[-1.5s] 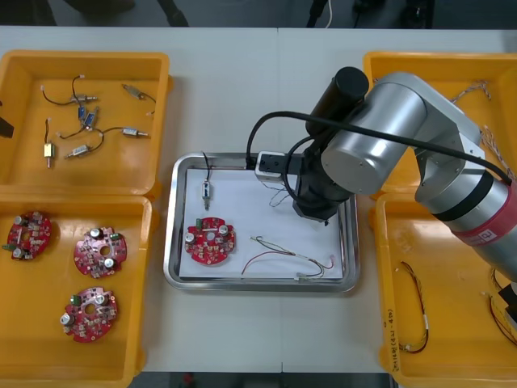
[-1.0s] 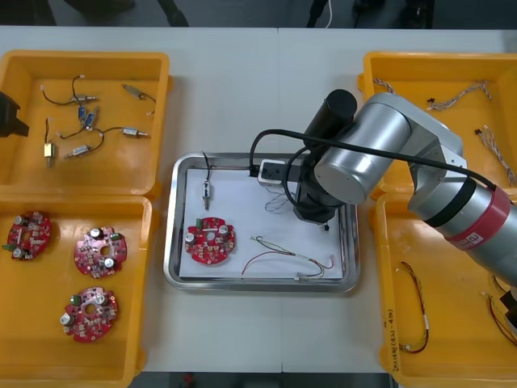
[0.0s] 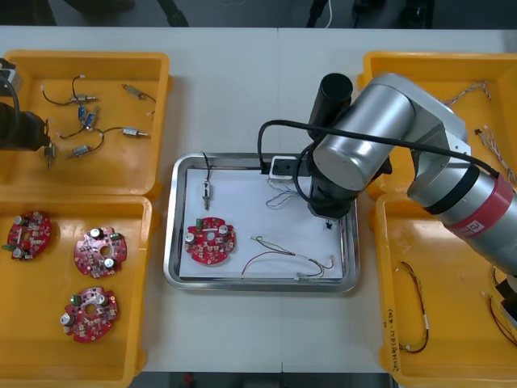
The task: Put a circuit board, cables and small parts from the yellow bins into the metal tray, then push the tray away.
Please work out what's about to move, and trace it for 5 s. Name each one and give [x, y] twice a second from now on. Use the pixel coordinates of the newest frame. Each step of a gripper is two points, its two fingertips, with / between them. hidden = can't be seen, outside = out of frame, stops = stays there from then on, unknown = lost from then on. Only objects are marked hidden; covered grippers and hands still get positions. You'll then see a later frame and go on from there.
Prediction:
small blue and silver solenoid: [48, 148] [47, 148] [46, 148] [45, 148] [32, 141] [19, 135] [61, 142] [103, 149] [128, 154] hidden hidden
left gripper: [50, 143]/[34, 143] [50, 146]/[36, 145] [51, 148]/[38, 147] [51, 150]/[40, 149] [38, 144]/[27, 142] [25, 137]/[14, 135] [68, 144]/[56, 143] [110, 151]/[98, 151] [158, 158]/[145, 158] [205, 169]/[194, 169] [229, 184]/[220, 184]
right gripper: [313, 204]/[318, 184] [329, 178]/[334, 156] [345, 153]/[350, 128] [361, 127]/[366, 100] [406, 139]/[418, 110] [452, 150]/[470, 120] [469, 176]/[485, 148] [487, 202]/[500, 175] [501, 214]/[512, 187] [507, 208]/[515, 180] [507, 208]/[515, 180]

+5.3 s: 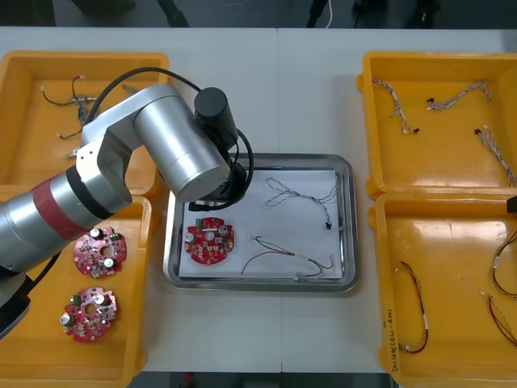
left gripper: [234, 192]/[225, 192] [238, 193]/[224, 194] [236, 184]/[218, 185] [213, 167]/[192, 168] [160, 149]/[130, 151] [101, 140]/[64, 144] [63, 154]/[32, 159] [36, 179]/[16, 184] [9, 205]/[0, 209] stops
right gripper: [507, 208]/[515, 180] [508, 208]/[515, 180] [508, 208]/[515, 180] [508, 208]/[515, 180] [508, 208]/[515, 180] [500, 204]/[514, 177] [459, 203]/[471, 176] [399, 204]/[404, 180] [339, 205]/[338, 183] [291, 240]/[286, 218] [261, 267]/[259, 246]

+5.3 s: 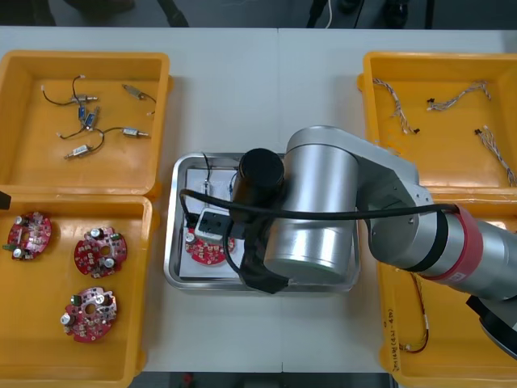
small blue and silver solenoid: [233, 191] [233, 191] [233, 191] [233, 191] [233, 191] [233, 191] [233, 191] [233, 191] [238, 188] [237, 183] [235, 179]
metal tray: [261, 222] [261, 222] [261, 222] [261, 222] [261, 222] [261, 222] [261, 222] [261, 222] [263, 220] [262, 215] [259, 210]
round red circuit board: [210, 241] [210, 241] [210, 241] [210, 241] [210, 241] [210, 241] [210, 241] [210, 241] [212, 236] [211, 231] [208, 227]
small silver solenoid: [206, 187] [206, 187] [206, 187] [206, 187] [206, 187] [206, 187] [206, 187] [206, 187] [210, 182] [209, 178] [207, 174]
multicoloured cable: hidden [288, 257] [288, 257] [288, 257] [288, 257] [288, 257] [288, 257] [288, 257] [288, 256] [286, 251] [284, 245]
right gripper: [257, 283]/[258, 262] [259, 306]/[260, 285] [262, 310]/[262, 289] [265, 306]/[265, 286] [265, 303]/[265, 283] [263, 302]/[263, 282] [263, 299]/[263, 283] [263, 294]/[263, 286] [263, 291]/[263, 285] [260, 286]/[260, 280] [257, 279]/[257, 274]

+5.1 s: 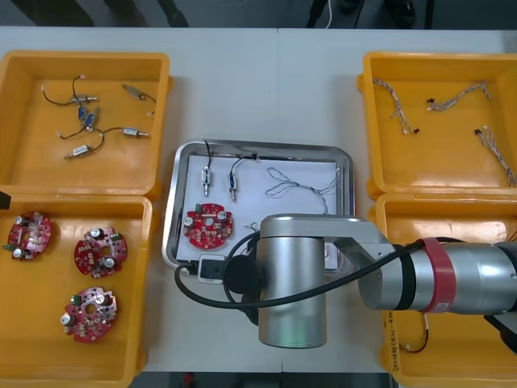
grey twisted cable: [301, 188] [299, 177] [300, 164] [303, 146] [303, 128] [302, 113] [304, 100] [306, 90] [307, 83] [305, 78] [305, 78]
small blue and silver solenoid: [234, 178] [233, 168] [234, 156] [239, 139] [240, 121] [238, 108] [242, 94] [245, 84] [245, 76] [245, 70] [245, 70]
metal tray: [258, 209] [258, 197] [260, 185] [265, 166] [266, 146] [265, 132] [268, 117] [269, 106] [269, 97] [267, 92] [267, 92]
round red circuit board: [208, 226] [208, 216] [210, 204] [216, 185] [218, 165] [217, 152] [221, 136] [223, 124] [223, 115] [223, 109] [223, 109]
small silver solenoid: [207, 173] [205, 163] [207, 152] [212, 136] [214, 118] [213, 106] [217, 91] [220, 80] [220, 72] [220, 67] [220, 67]
multicoloured cable: [284, 244] [283, 233] [285, 219] [290, 199] [290, 178] [289, 163] [292, 148] [292, 136] [292, 127] [290, 120] [290, 120]
right gripper: [257, 278]/[257, 272] [258, 265]/[258, 260] [261, 251]/[261, 245] [265, 230]/[265, 224] [265, 208]/[265, 202] [266, 192]/[266, 186] [268, 176]/[268, 170] [268, 163]/[268, 157] [268, 153]/[268, 147] [268, 147]/[268, 141] [268, 151]/[268, 138]

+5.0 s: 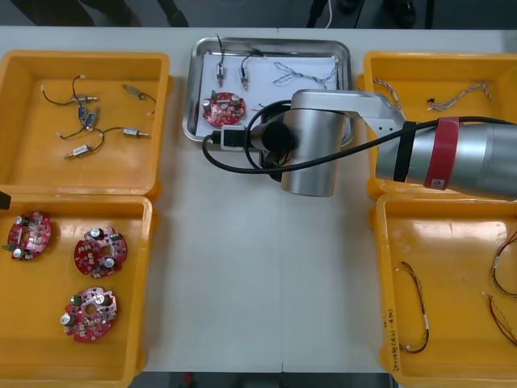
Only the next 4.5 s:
right gripper: [268, 151]/[268, 138] [263, 166]/[264, 146] [270, 184]/[271, 162] [319, 190]/[322, 167] [389, 187]/[398, 163] [448, 195]/[460, 170] [498, 210]/[512, 184] [505, 210]/[515, 183] stops

